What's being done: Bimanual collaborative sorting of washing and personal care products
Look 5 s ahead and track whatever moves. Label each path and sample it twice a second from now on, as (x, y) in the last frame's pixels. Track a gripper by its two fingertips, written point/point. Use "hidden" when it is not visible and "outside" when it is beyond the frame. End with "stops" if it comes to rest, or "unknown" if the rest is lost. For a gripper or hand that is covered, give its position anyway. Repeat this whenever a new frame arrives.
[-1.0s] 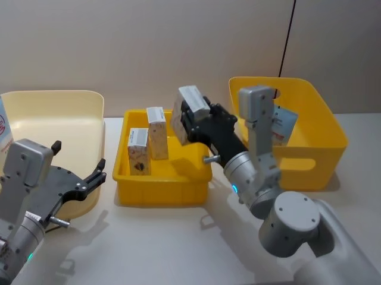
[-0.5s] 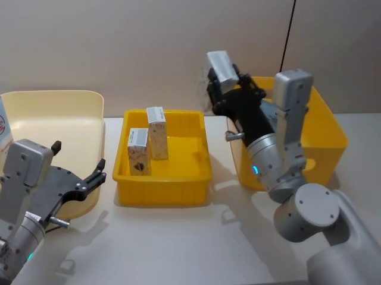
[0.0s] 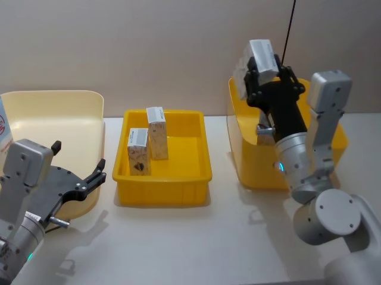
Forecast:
white carton box: (255, 70) (277, 75) (290, 78) (285, 91) (280, 105) (276, 118) (273, 131) (271, 138) (270, 139) (260, 141) (260, 141)
light blue refill pouch: (276, 132) (276, 132) (278, 133) (271, 138) (264, 142) (260, 145) (259, 147) (259, 148) (260, 148) hidden hidden
right gripper: (252, 59)/(276, 56) (274, 64)/(299, 62) (287, 66)/(313, 65) (281, 79)/(306, 78) (275, 91)/(299, 90) (269, 102)/(295, 102) (263, 112)/(295, 113) (259, 117)/(296, 118) (259, 116)/(299, 117) (257, 102)/(299, 103) (254, 97)/(296, 96)

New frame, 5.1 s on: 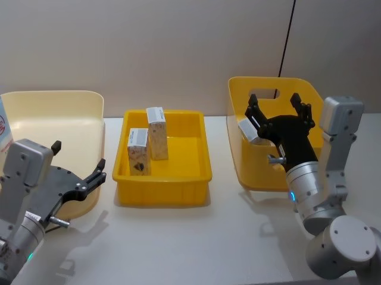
right gripper: (253, 96)/(296, 95) (246, 106)/(288, 103) (228, 136)/(268, 127) (214, 162)/(253, 149) stops

